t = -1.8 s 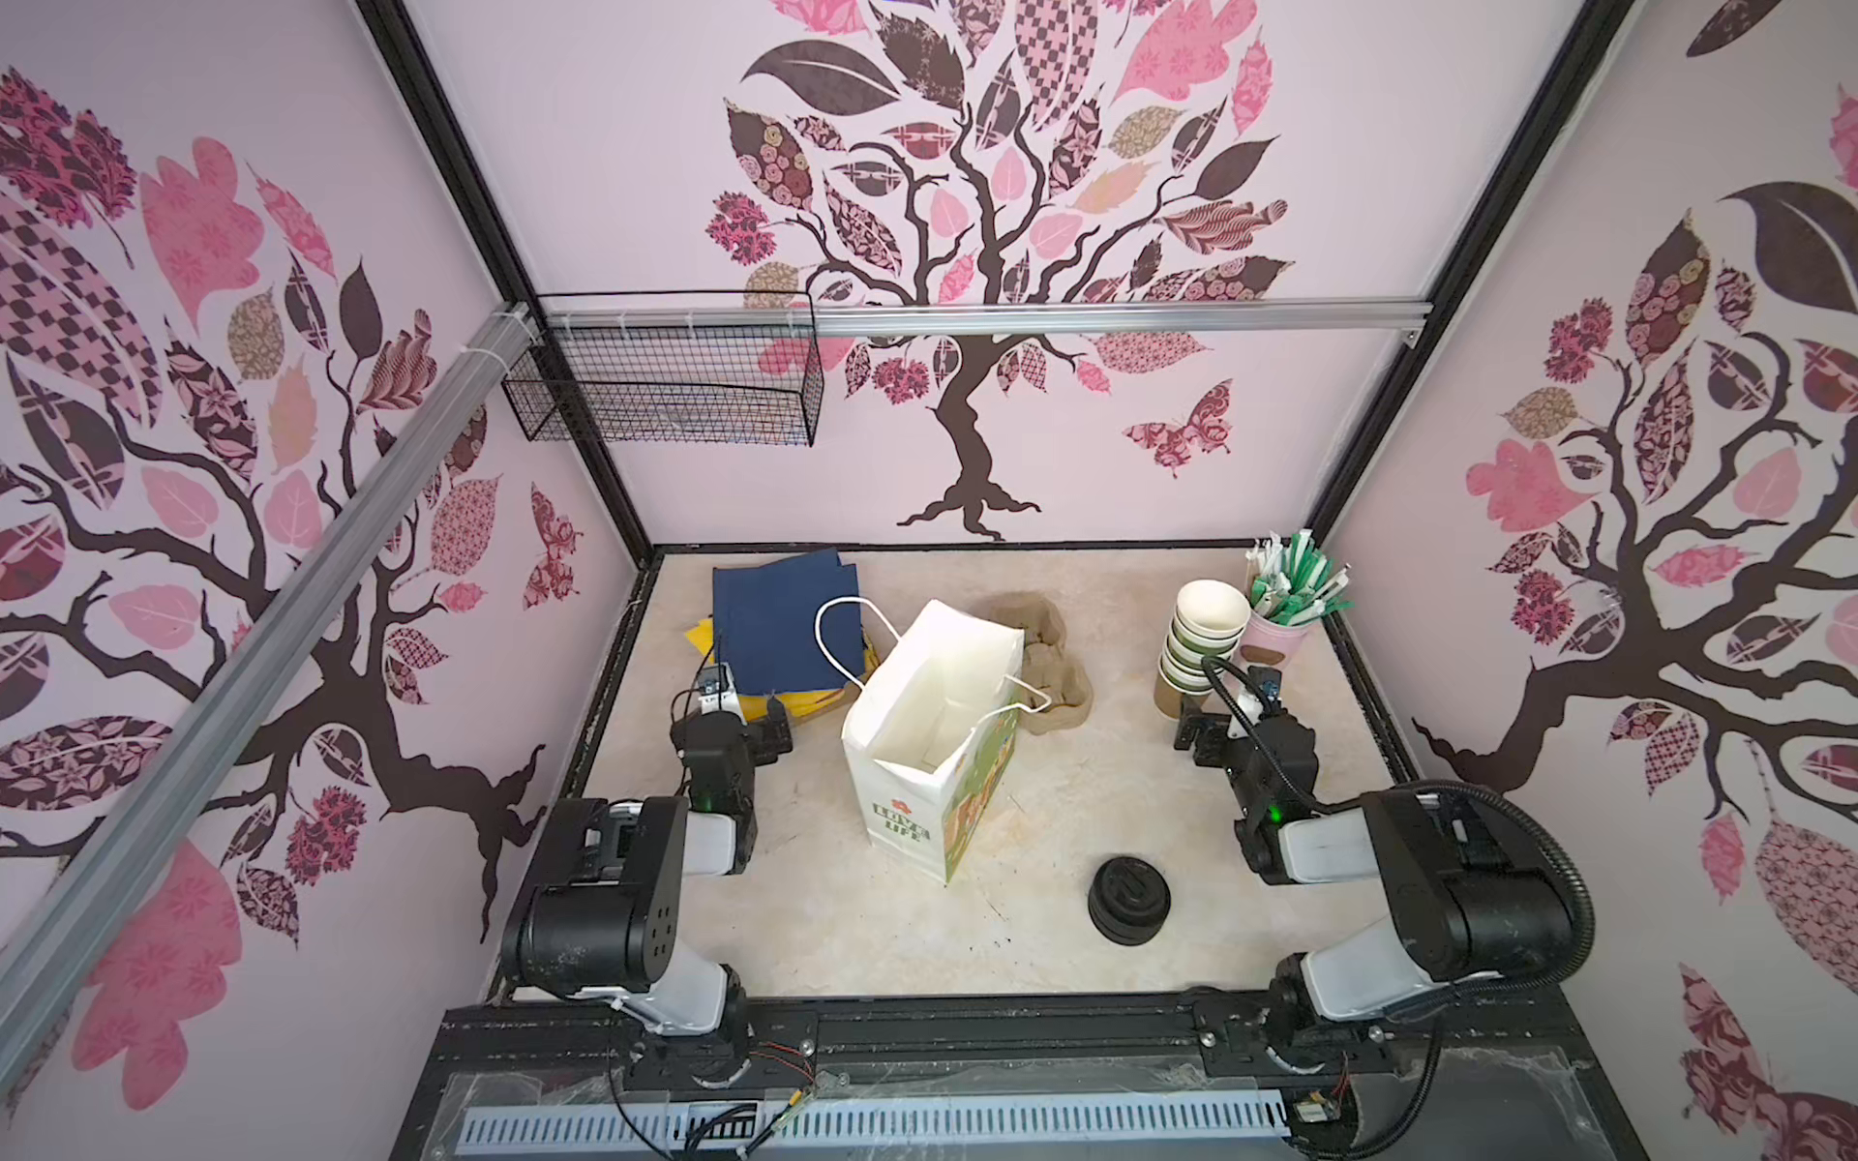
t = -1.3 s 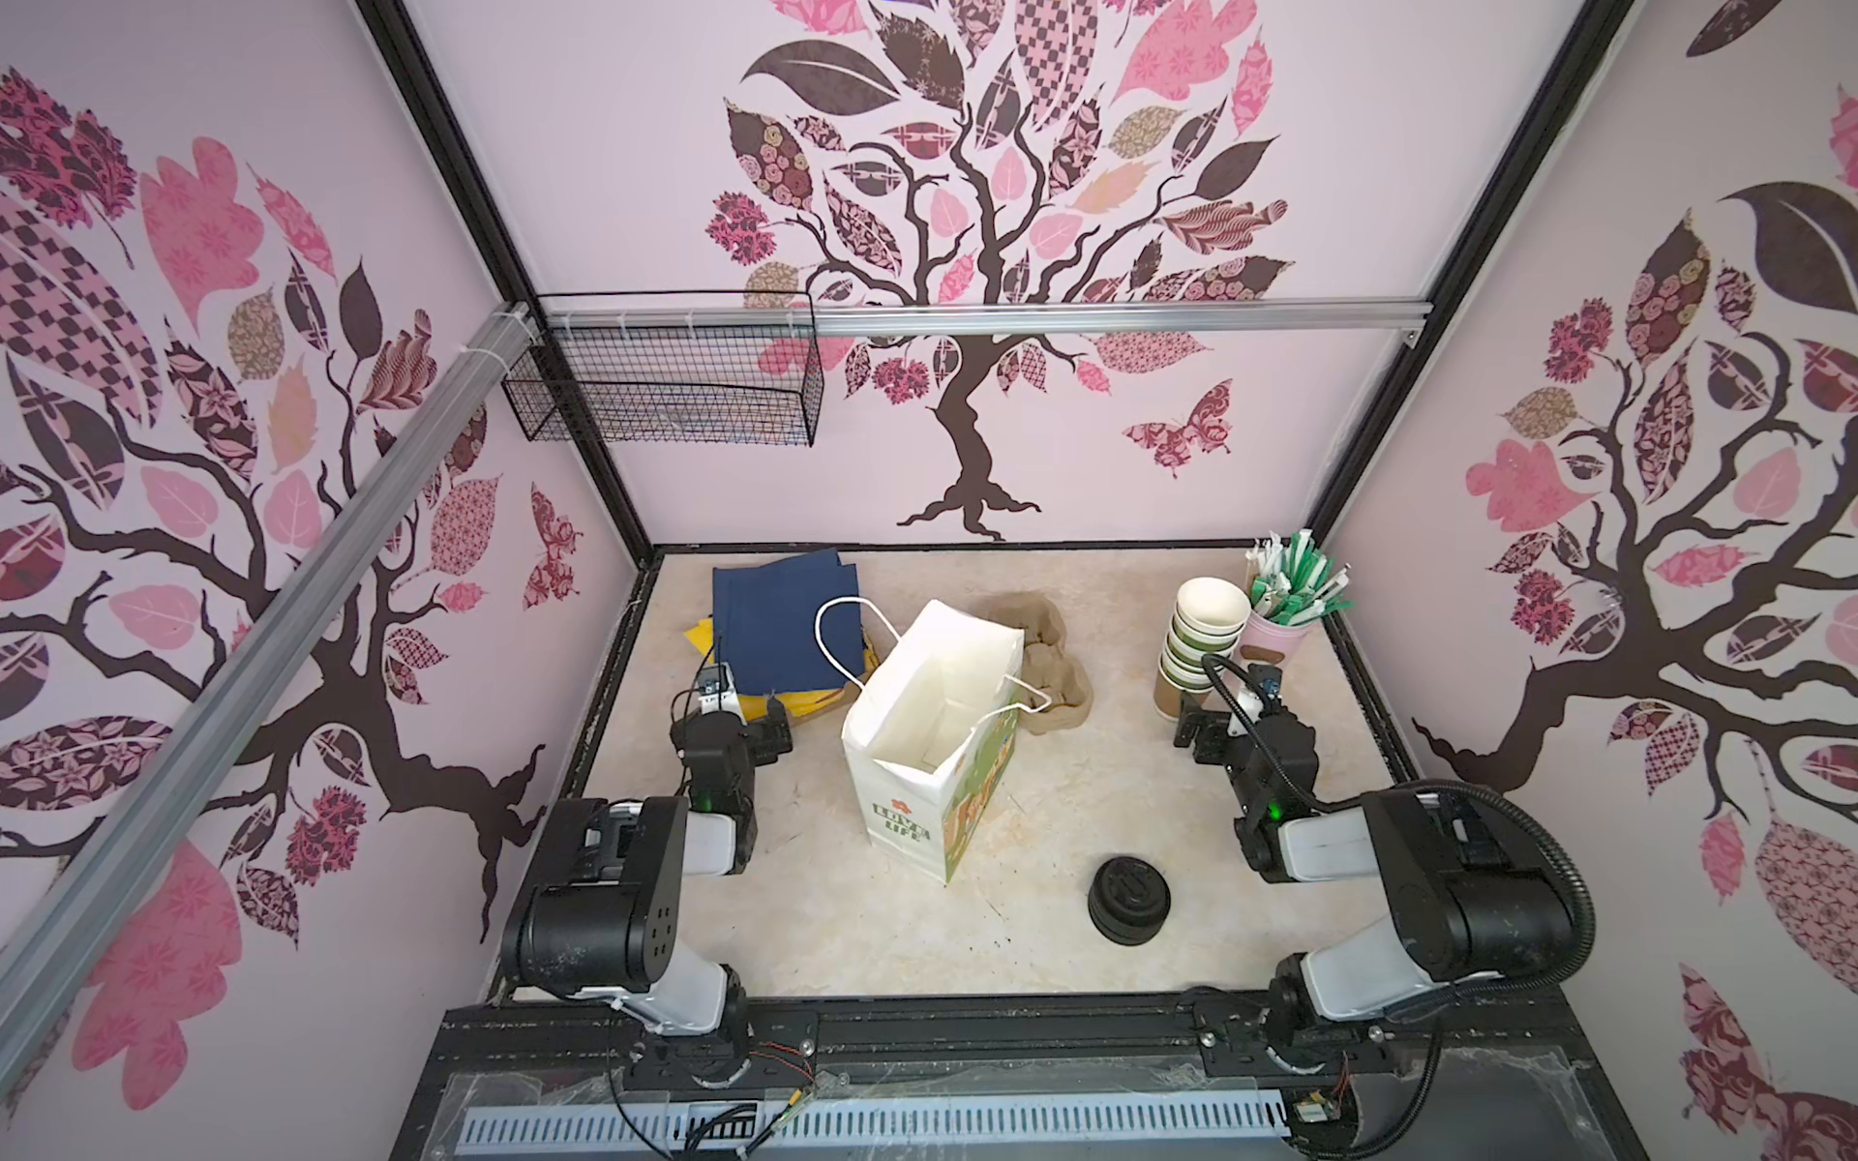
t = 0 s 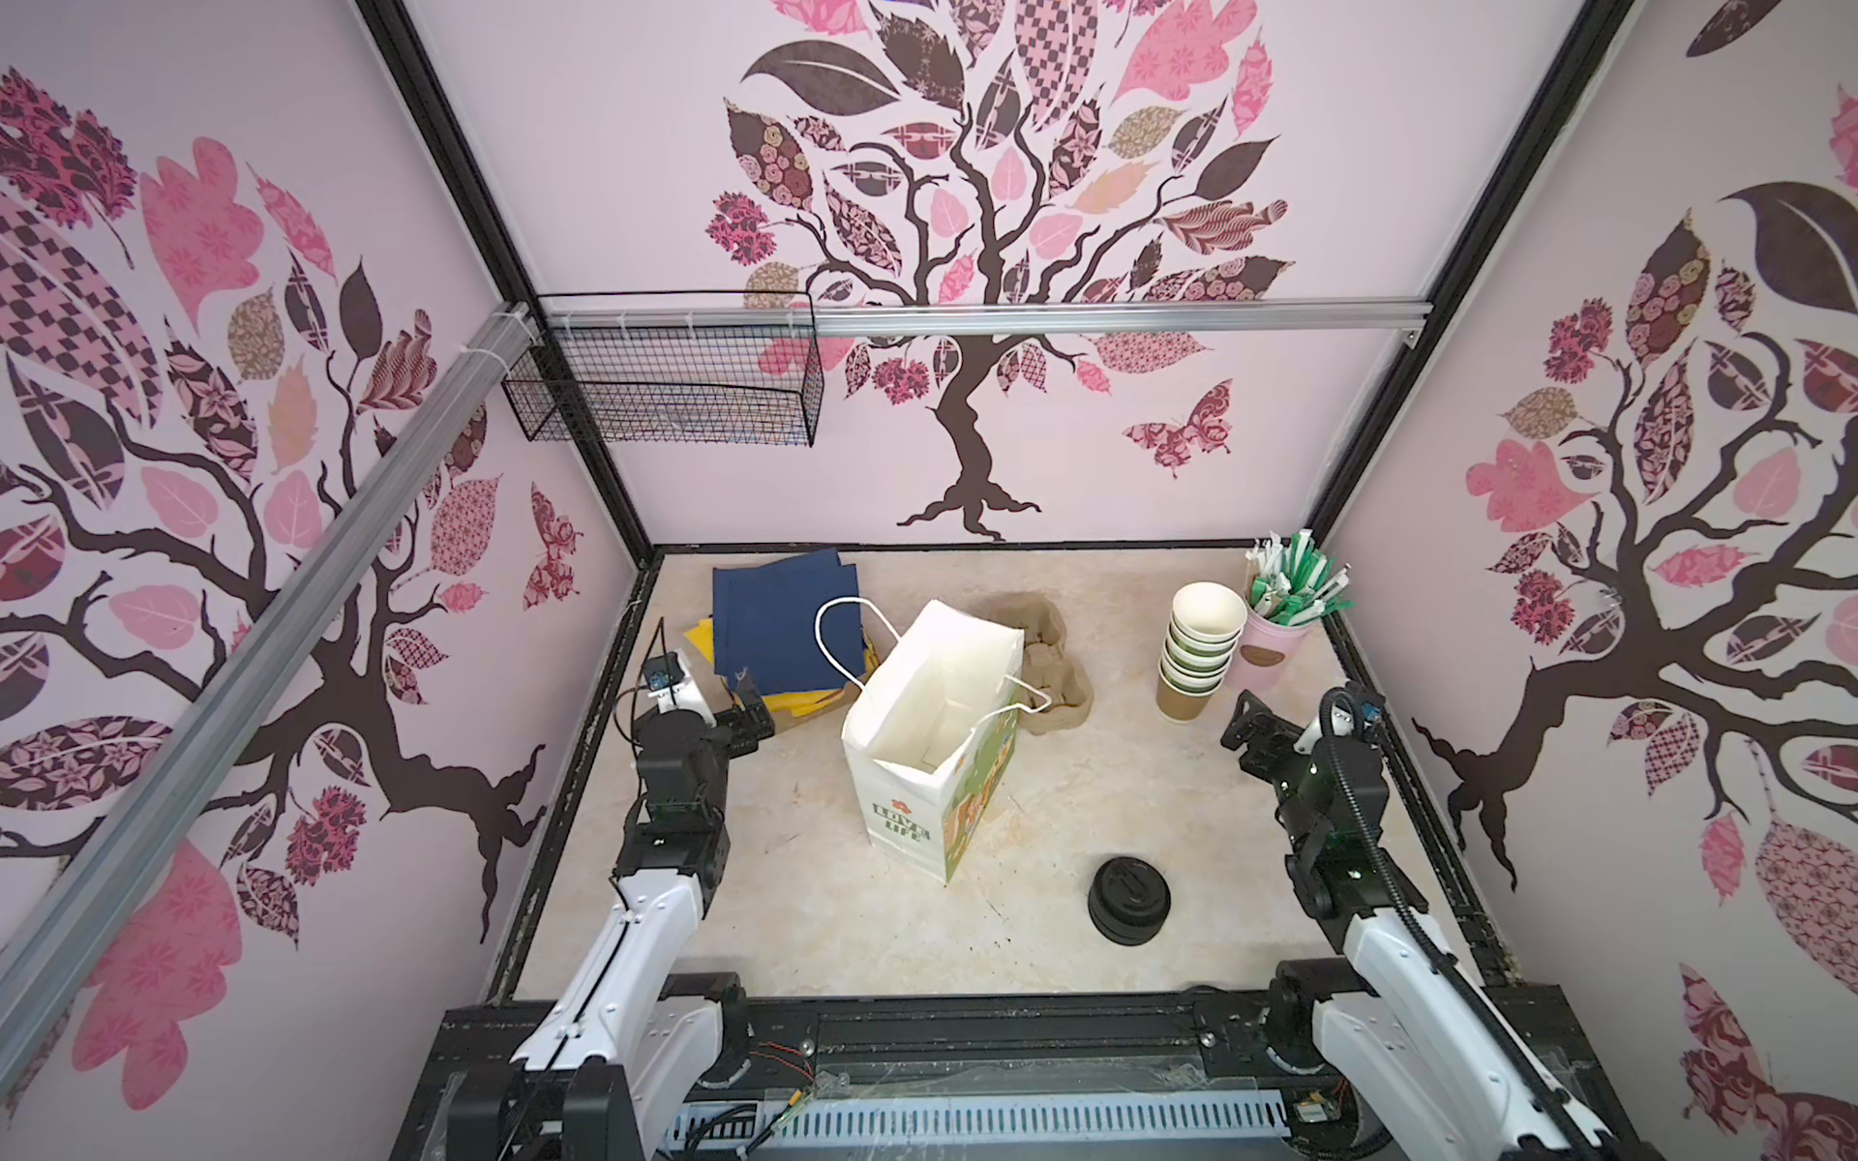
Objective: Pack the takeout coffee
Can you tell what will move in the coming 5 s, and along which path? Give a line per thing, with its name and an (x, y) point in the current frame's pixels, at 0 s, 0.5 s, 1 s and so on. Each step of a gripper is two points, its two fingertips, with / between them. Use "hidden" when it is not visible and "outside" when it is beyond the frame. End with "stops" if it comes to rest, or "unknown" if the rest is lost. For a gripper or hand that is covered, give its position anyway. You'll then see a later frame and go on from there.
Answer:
robot's left gripper: (676, 694)/(749, 672) (694, 673)/(762, 644) (718, 699)/(784, 669) (721, 705)/(786, 674) (719, 698)/(784, 667) (714, 681)/(780, 649) (717, 664)/(783, 633) (768, 609)/(834, 595) (1046, 565)/(1108, 577) (1138, 572)/(1181, 565) (1145, 603)/(1168, 593)
robot's right gripper: (1243, 694)/(1306, 726) (1256, 651)/(1305, 685) (1244, 601)/(1285, 619) (1236, 613)/(1259, 620) (1246, 617)/(1253, 618) stops

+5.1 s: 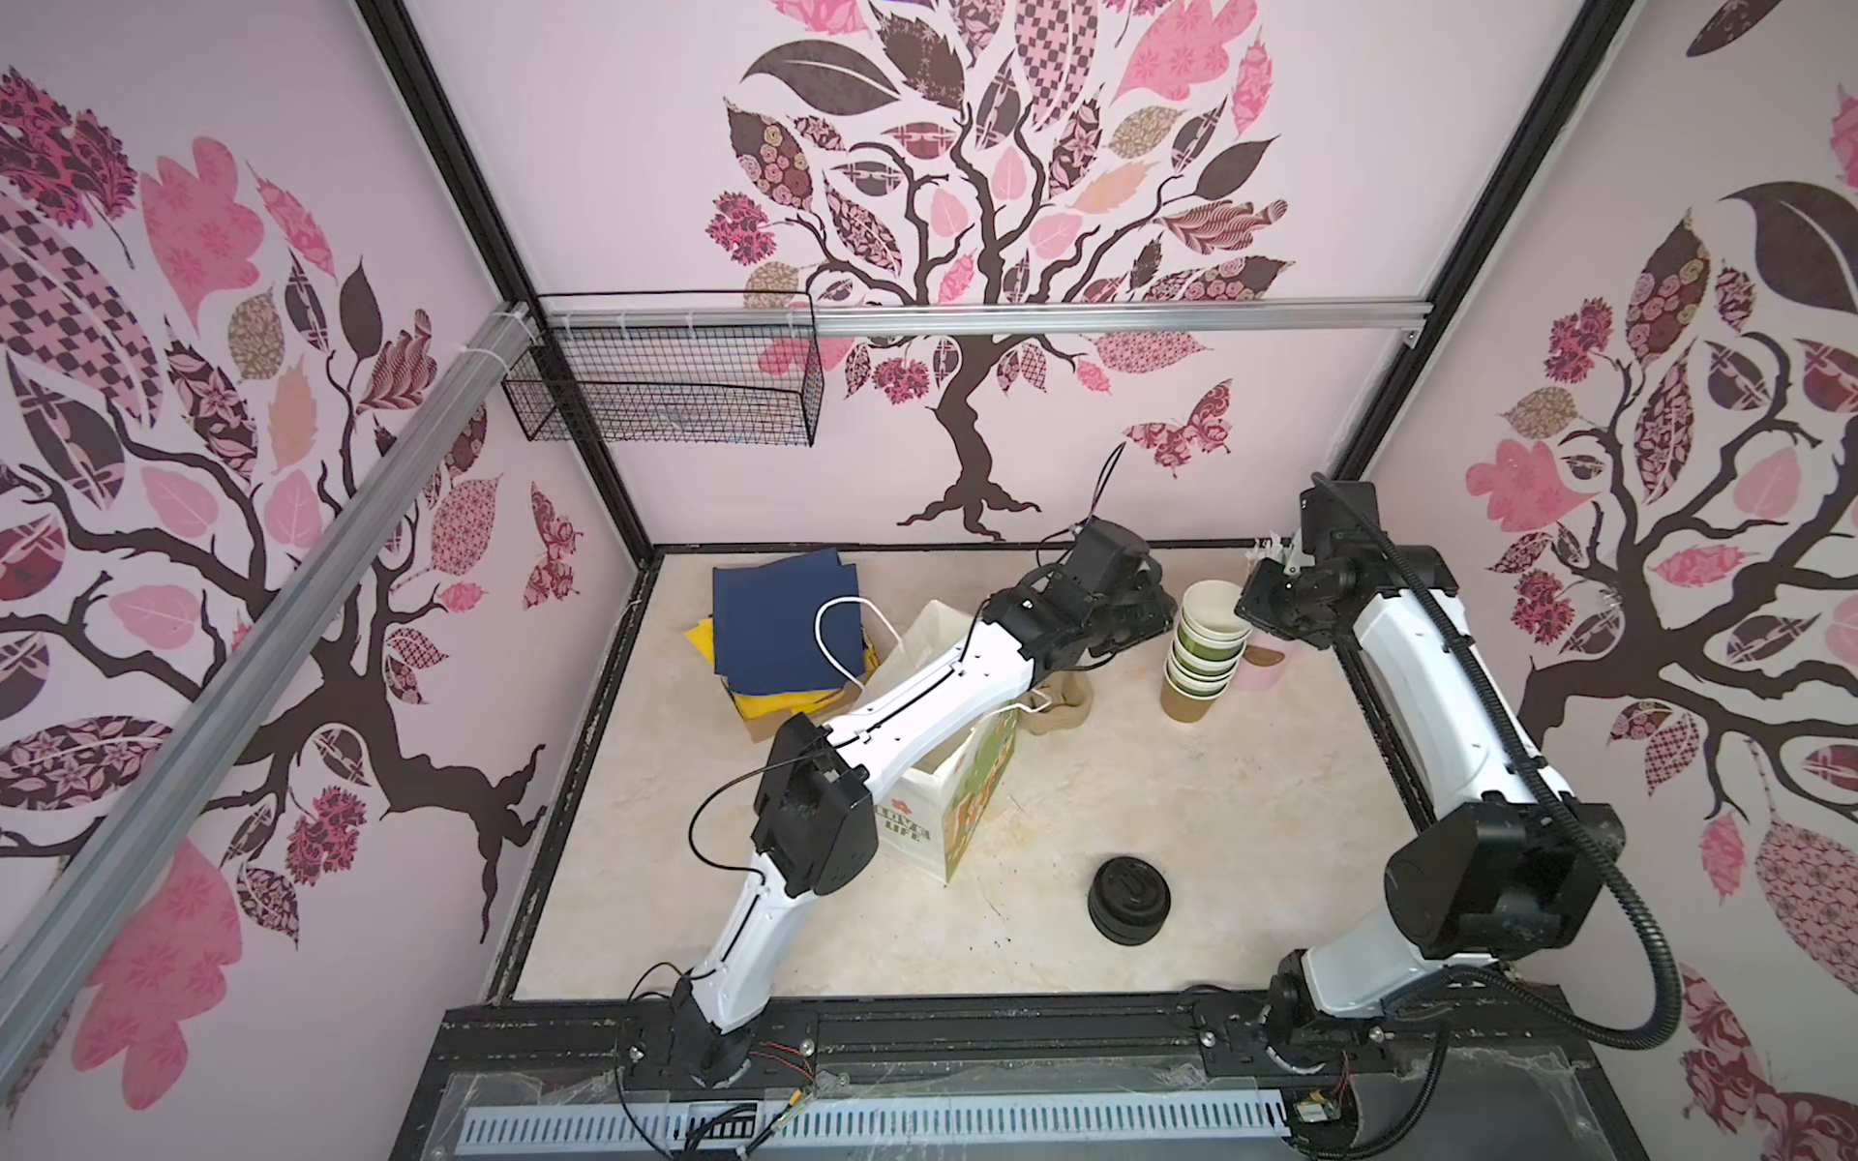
robot's left gripper: (1149, 610)/(1169, 600) (1160, 636)/(1178, 626) (1166, 626)/(1184, 614) (1167, 627)/(1180, 618) (1161, 646)/(1174, 638) (1153, 620)/(1171, 609) (1161, 627)/(1176, 617) stops
robot's right gripper: (1252, 613)/(1254, 614) (1251, 612)/(1253, 613) (1251, 612)/(1253, 613) (1250, 612)/(1251, 613) (1249, 611)/(1250, 612) (1249, 610)/(1250, 611) (1249, 610)/(1250, 611) (1249, 610)/(1250, 611) (1249, 610)/(1250, 611) (1256, 602)/(1258, 603) (1286, 553)/(1288, 554)

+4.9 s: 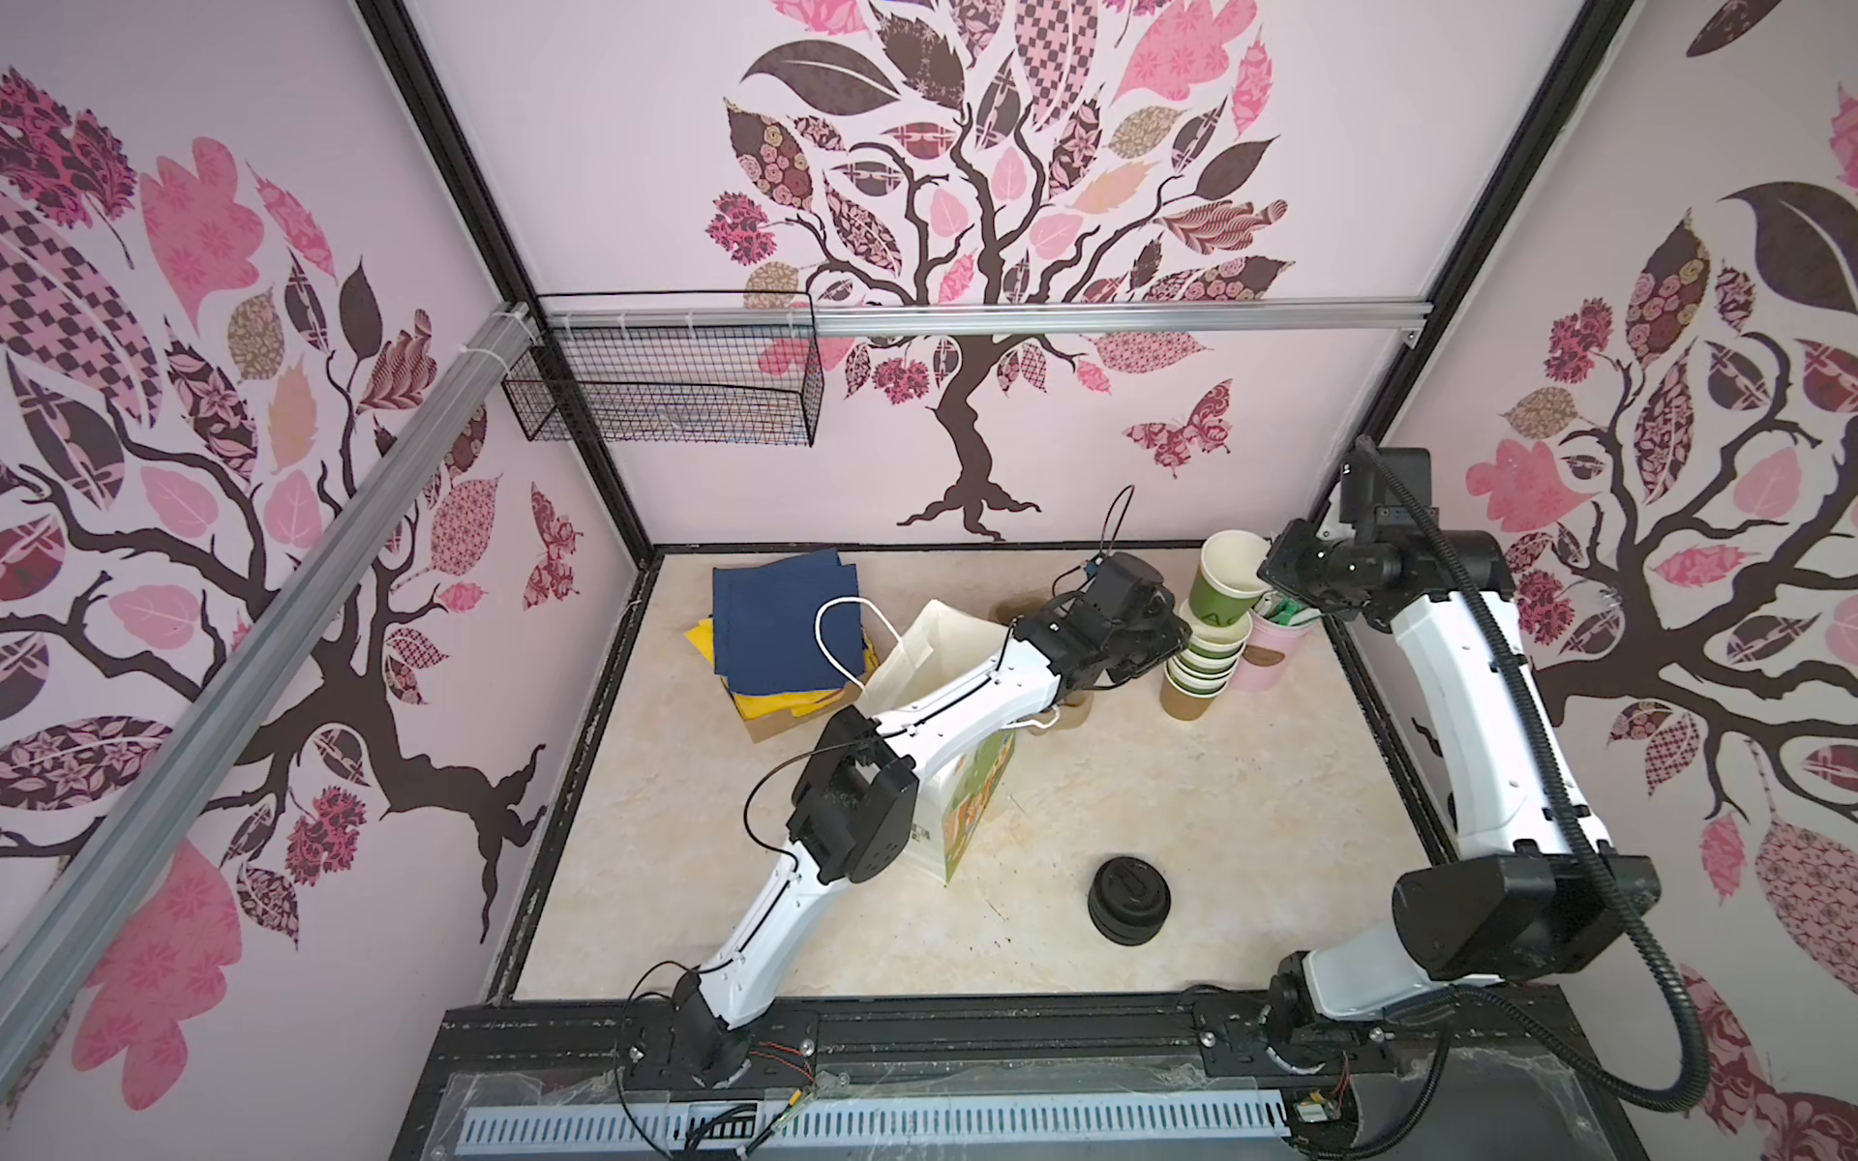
green paper cup: (1228, 578) (1182, 647) (1137, 716) (1097, 777) (1081, 787) (1068, 794) stops
robot's left gripper: (1160, 637)/(1183, 622) (1142, 591)/(1174, 576) (965, 566)/(1008, 549) (765, 621)/(809, 592) (740, 667)/(783, 634) stops
robot's right gripper: (1277, 568)/(1278, 569) (1312, 540)/(1313, 542) (1217, 636)/(1219, 637) (1134, 758)/(1136, 758) (1112, 767)/(1114, 767) (1102, 772)/(1104, 772) (1101, 779)/(1102, 779) (1098, 784)/(1142, 784) (1114, 892)/(1175, 891) stops

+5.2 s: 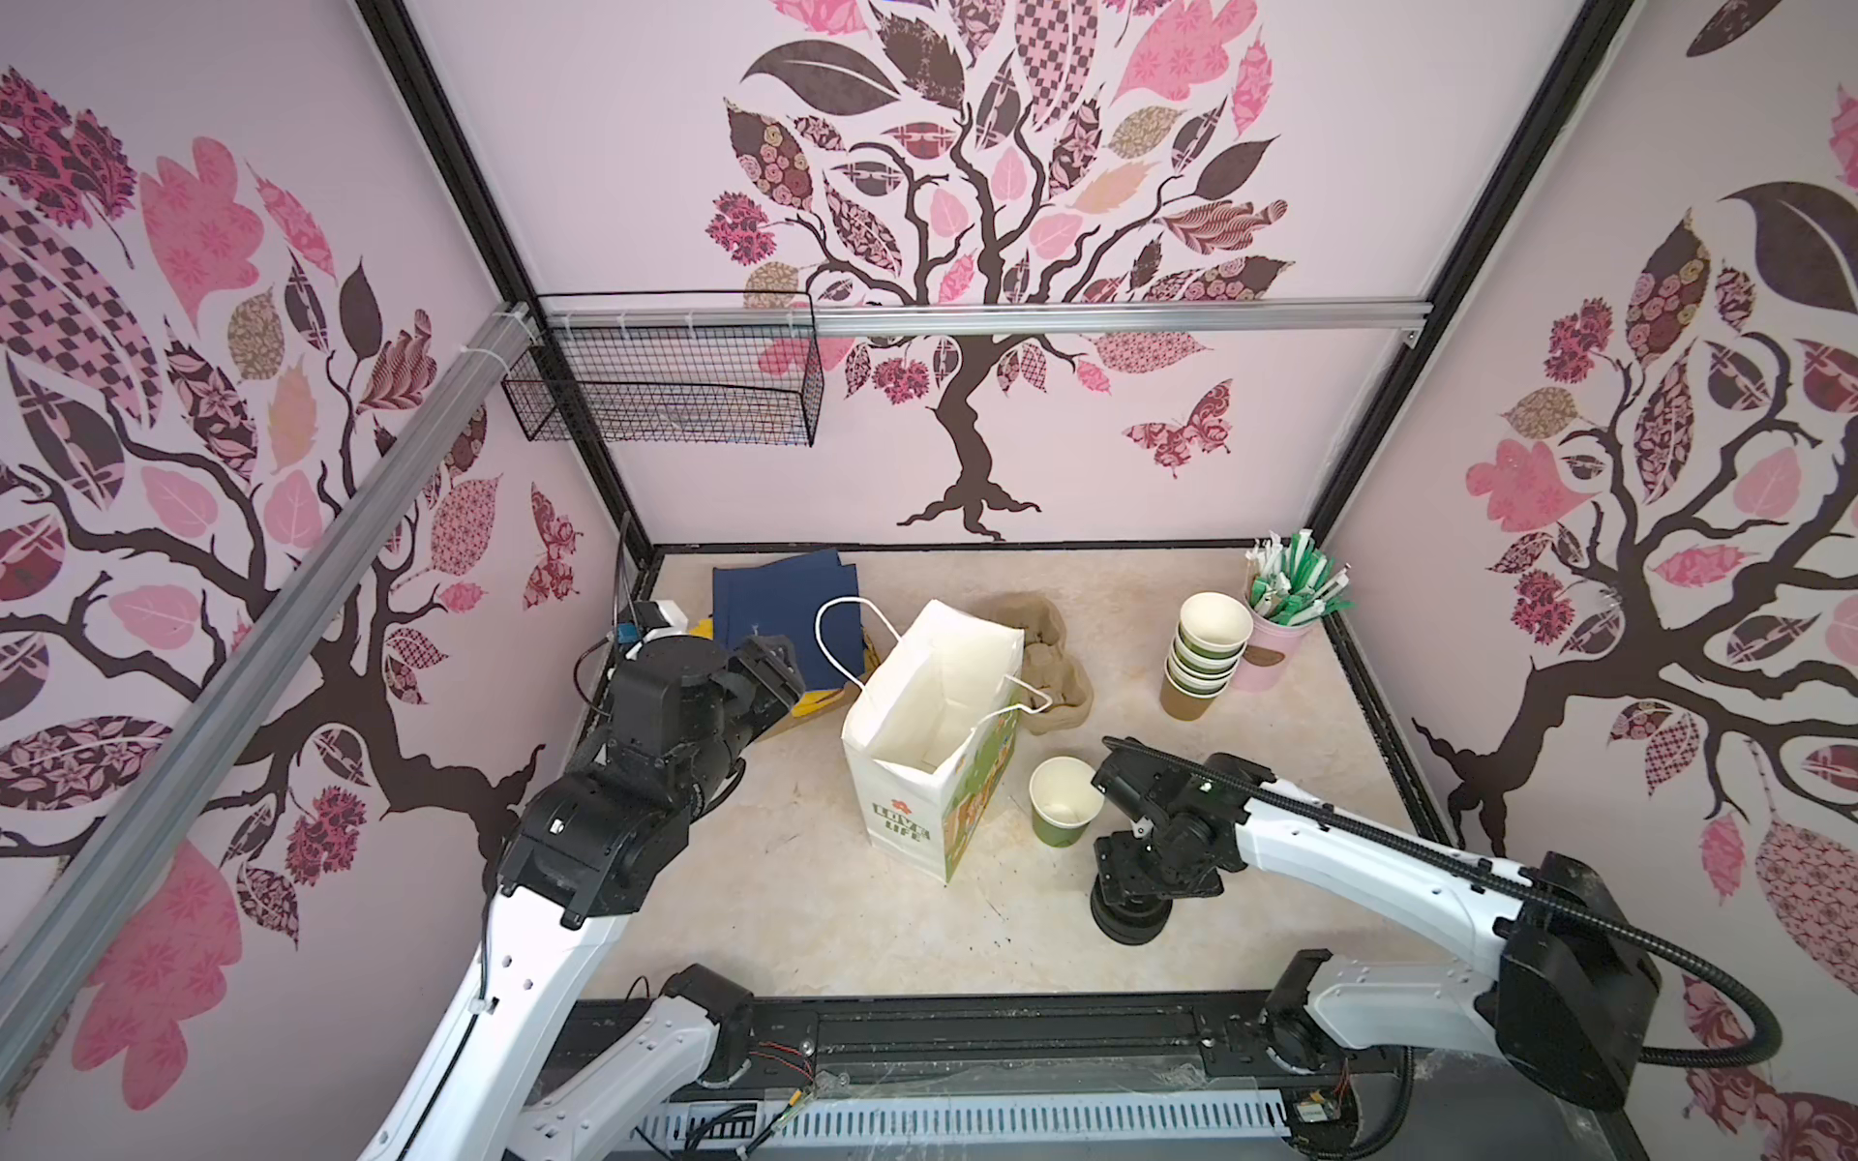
black cup lid: (1132, 894) (1139, 890) (1146, 886) (1153, 881) (1164, 833) (1124, 775) (1077, 792) stops
robot's left gripper: (746, 677)/(788, 643) (746, 678)/(789, 643) (746, 678)/(789, 643) (747, 681)/(790, 646) (748, 684)/(791, 649) (740, 722)/(782, 686) (738, 736)/(780, 700) stops
robot's right gripper: (1104, 890)/(1170, 886) (1108, 894)/(1169, 890) (1118, 892)/(1174, 887) (1126, 885)/(1181, 886) (1138, 827)/(1196, 832) (1095, 778)/(1150, 768) (1053, 797)/(1101, 785) stops

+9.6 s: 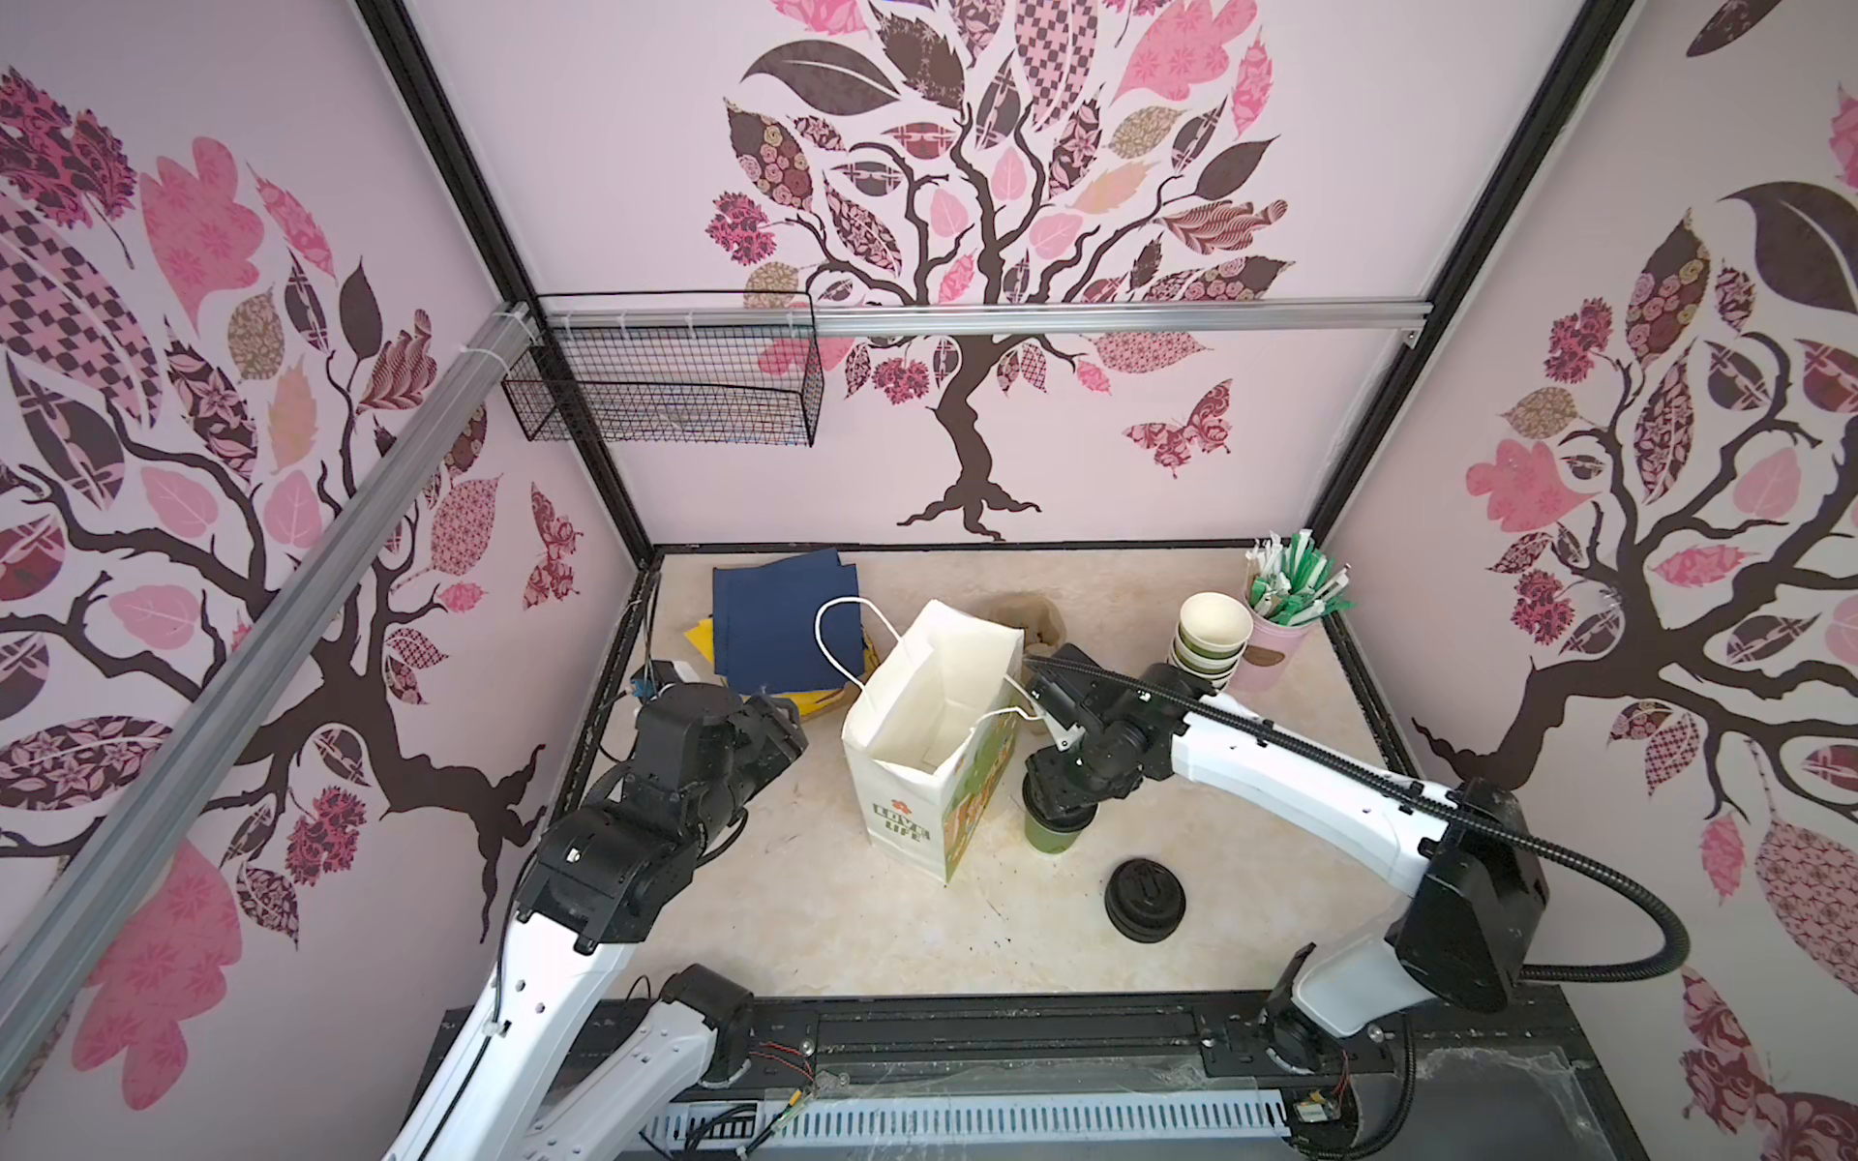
robot's left gripper: (751, 742)/(793, 706) (752, 742)/(795, 706) (753, 742)/(797, 706) (753, 742)/(797, 706) (753, 742)/(796, 706) (759, 736)/(805, 703) (784, 726)/(831, 697) (807, 710)/(854, 688) stops

